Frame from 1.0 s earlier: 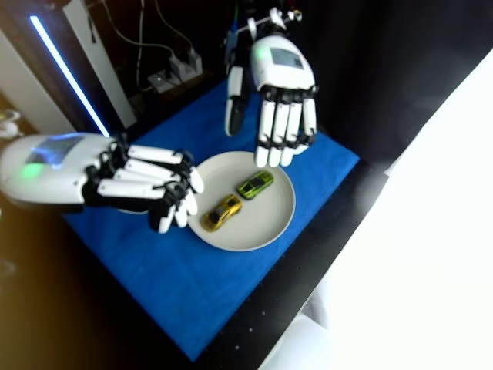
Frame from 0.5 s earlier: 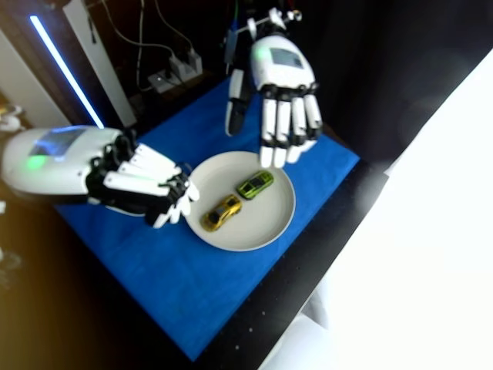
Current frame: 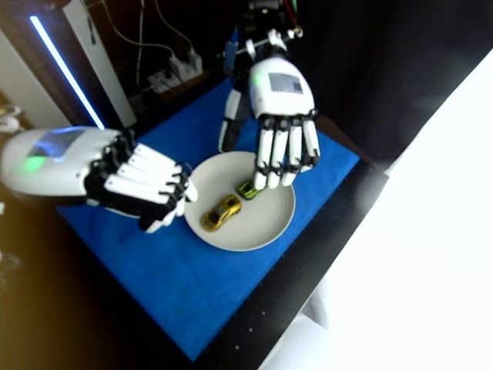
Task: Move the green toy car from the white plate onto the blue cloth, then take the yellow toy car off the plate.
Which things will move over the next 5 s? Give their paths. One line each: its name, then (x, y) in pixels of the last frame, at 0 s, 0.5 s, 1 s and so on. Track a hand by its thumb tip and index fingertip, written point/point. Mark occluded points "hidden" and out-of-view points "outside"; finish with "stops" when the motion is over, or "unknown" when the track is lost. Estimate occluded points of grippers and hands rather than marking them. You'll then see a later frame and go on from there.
green toy car: (255, 185) (255, 185) (255, 185) (255, 185) (255, 185) (255, 185) (253, 177) (250, 166) (248, 156) (240, 131) (229, 129)
right robot hand: (225, 151)/(259, 188) (235, 160)/(259, 194) (236, 166)/(259, 200) (233, 169)/(257, 203) (233, 171)/(255, 205) (236, 174)/(257, 206) (237, 168)/(255, 194) (238, 160)/(251, 179) (239, 152)/(248, 163) (228, 123)/(233, 128) (221, 111)/(228, 116)

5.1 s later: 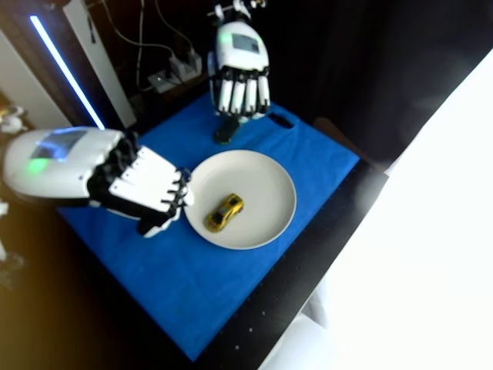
left robot hand: (152, 217)/(190, 203) (168, 214)/(204, 199) (202, 212)/(233, 197) (212, 211)/(243, 202) (215, 210)/(248, 208) (215, 209)/(246, 212) (216, 208)/(243, 215) (218, 210)/(238, 217) (217, 206)/(239, 212) (216, 203)/(239, 207) (184, 191)/(211, 188)
right robot hand: (220, 110)/(227, 115) (218, 98)/(251, 117) (225, 98)/(257, 117) (226, 99)/(255, 117) (225, 100)/(253, 119) (226, 100)/(253, 118) (226, 100)/(253, 118) (226, 101)/(251, 118) (231, 100)/(249, 111) (237, 100)/(246, 103) (239, 99)/(248, 101)

